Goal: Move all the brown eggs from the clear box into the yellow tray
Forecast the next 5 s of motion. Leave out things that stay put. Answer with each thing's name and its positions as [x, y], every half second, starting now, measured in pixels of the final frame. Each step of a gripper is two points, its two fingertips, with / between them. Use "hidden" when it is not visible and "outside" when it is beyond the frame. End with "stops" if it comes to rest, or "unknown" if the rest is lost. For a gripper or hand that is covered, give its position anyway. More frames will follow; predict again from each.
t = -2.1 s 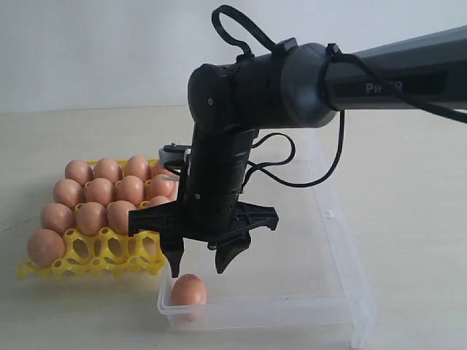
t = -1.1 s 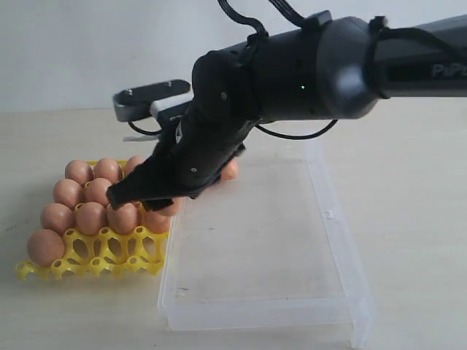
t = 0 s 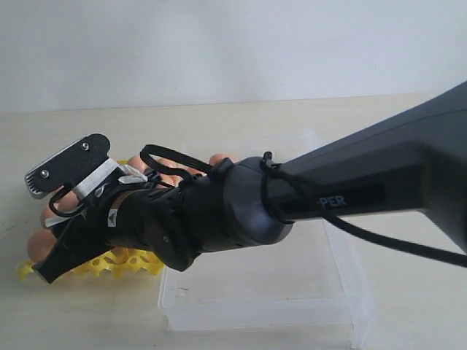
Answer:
brown egg: [224, 167] [224, 167] [224, 167] [224, 167] hidden [224, 167] hidden [225, 169] hidden [157, 152] [111, 195]
robot's right gripper: [59, 232]/[91, 206] [57, 248]/[89, 222] [55, 262]/[87, 236] [46, 258]/[86, 226] [136, 166]/[146, 157] [229, 173]/[248, 147] [209, 180]/[224, 151] [219, 187]/[234, 159] [212, 165]/[227, 144] [144, 165]/[170, 146] [94, 210]/[121, 190]

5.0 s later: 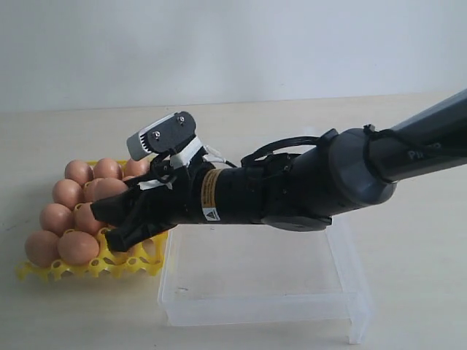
brown egg: [112, 194] [104, 209] [100, 223] [105, 232] [110, 240] [115, 246] stops
brown egg: hidden hidden [198, 173] [198, 173] [198, 173] [198, 173] [201, 172] [208, 171] hidden hidden hidden
robot's right gripper: [95, 206]/[123, 186] [89, 240]/[115, 222] [82, 234]/[110, 222] [83, 194]/[121, 185] [195, 170]/[229, 157] [184, 150]/[216, 154] [187, 165]/[218, 169] [192, 169]/[217, 168] [139, 175]/[167, 160] [118, 223]/[148, 201] [109, 220]/[140, 197]

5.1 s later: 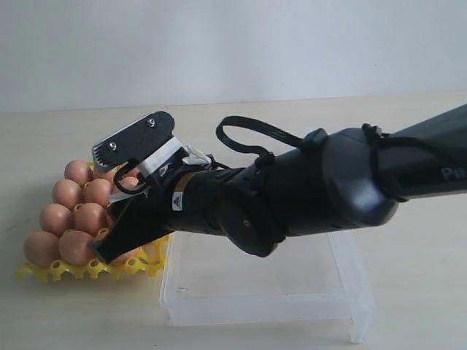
robot's right gripper: [111, 216]/[142, 192] [122, 229]/[152, 205] [124, 241]/[153, 217] [121, 241]/[157, 212] [180, 176]/[186, 171] [329, 142]/[329, 142] outside outside outside stops

